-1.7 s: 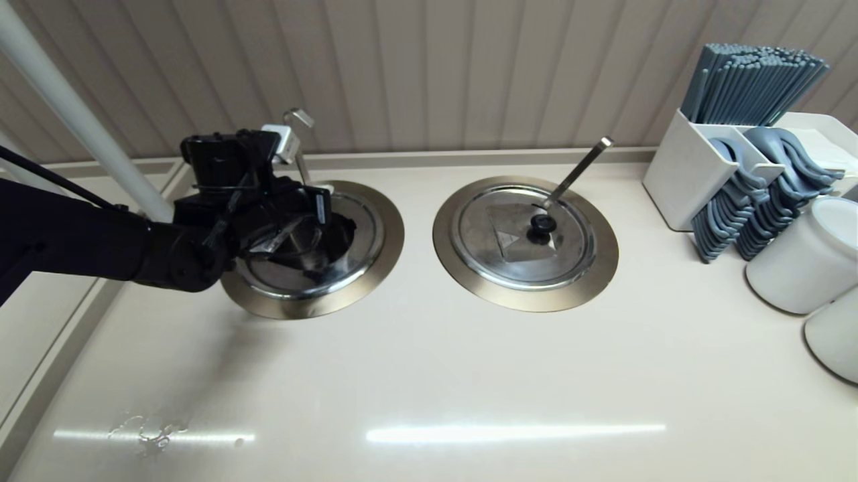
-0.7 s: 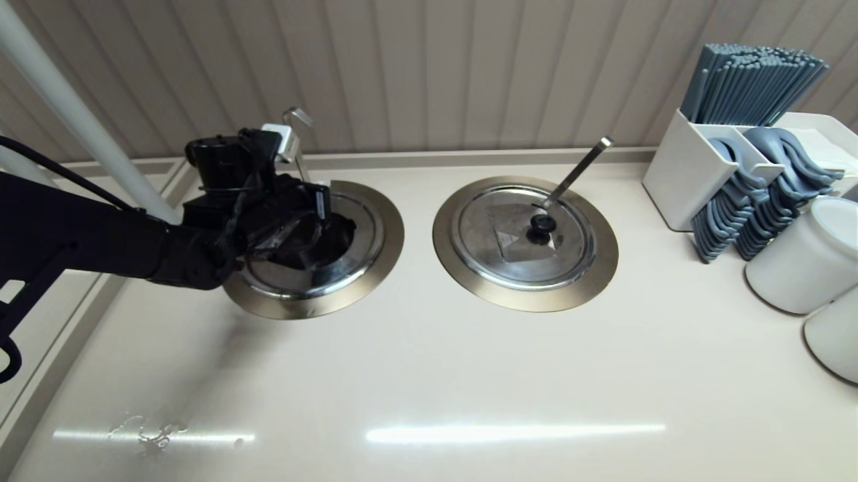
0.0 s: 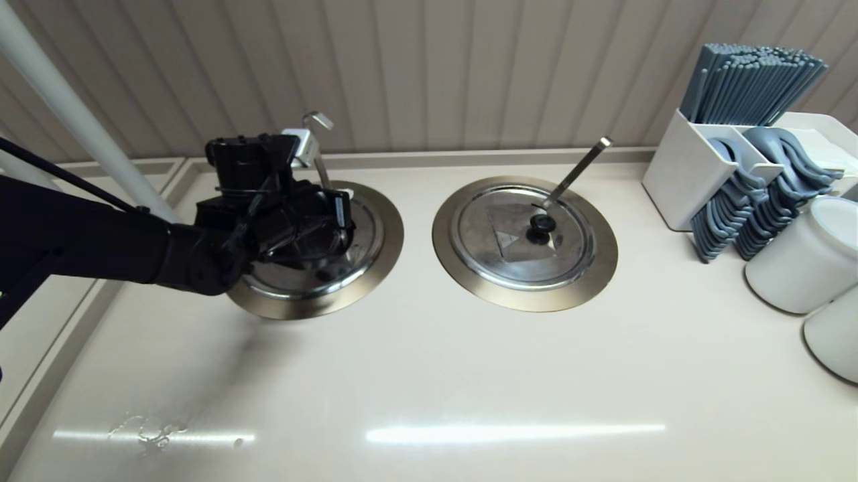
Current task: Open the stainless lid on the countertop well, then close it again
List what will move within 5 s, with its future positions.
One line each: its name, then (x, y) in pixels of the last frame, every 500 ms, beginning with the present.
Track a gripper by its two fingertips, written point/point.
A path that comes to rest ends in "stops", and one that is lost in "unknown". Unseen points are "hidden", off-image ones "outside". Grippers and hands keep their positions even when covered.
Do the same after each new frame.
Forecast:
steel ladle with hooked handle: (326, 186) (306, 192) (318, 194) (330, 197) (323, 203) (308, 205) (327, 207) (336, 202) (339, 194) (344, 192) (347, 191)
robot's left gripper: (344, 186)/(347, 187) (318, 196)/(321, 197) (319, 179)/(323, 180) (345, 194)/(348, 194) (339, 208)/(342, 208) (318, 203)/(321, 204) (337, 207)/(340, 208) (346, 205)/(350, 205) (347, 189)/(351, 190) stops

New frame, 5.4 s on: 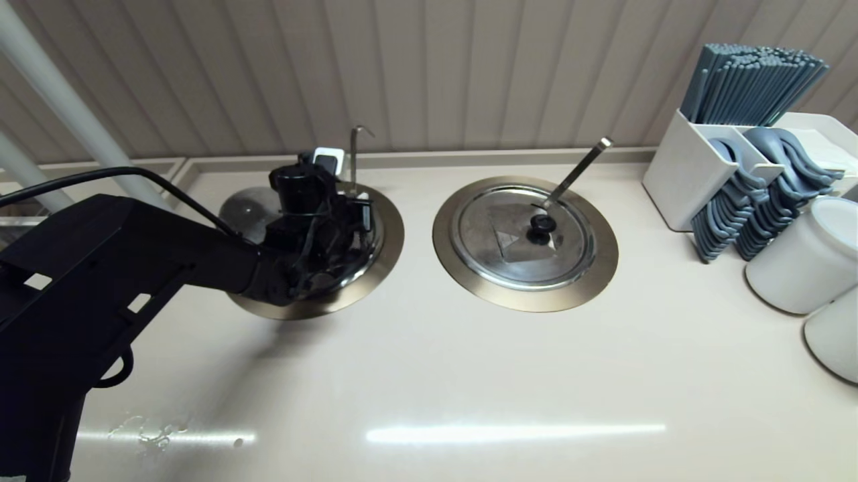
robot's left gripper: (346, 189)/(365, 191) (330, 179)/(372, 181) (317, 171)/(370, 175) (295, 179)/(354, 183) (239, 184)/(292, 155) (209, 225)/(258, 187) (206, 225)/(250, 190) (210, 238)/(254, 206) (216, 235)/(258, 203) (218, 232)/(260, 200) (220, 229)/(262, 197)

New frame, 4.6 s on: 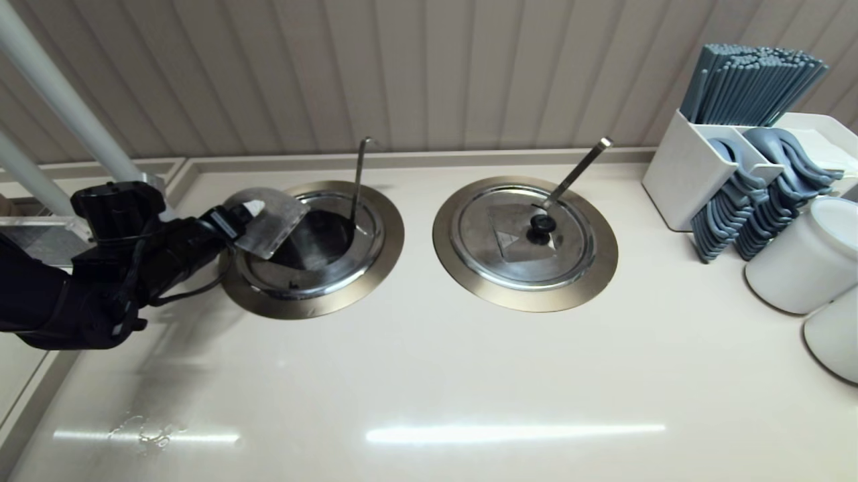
hinged stainless lid with black knob: (263, 222) (264, 221) (265, 219) (268, 216) (272, 213) (282, 213) (318, 237) stops
robot's left gripper: (218, 231)/(259, 199) (221, 228)/(262, 196) (224, 223)/(266, 191) (228, 215)/(270, 182) (240, 214)/(283, 182) (247, 220)/(291, 188) (259, 223)/(303, 192) (258, 224)/(303, 193) (247, 208)/(284, 194) (115, 247)/(118, 247) outside

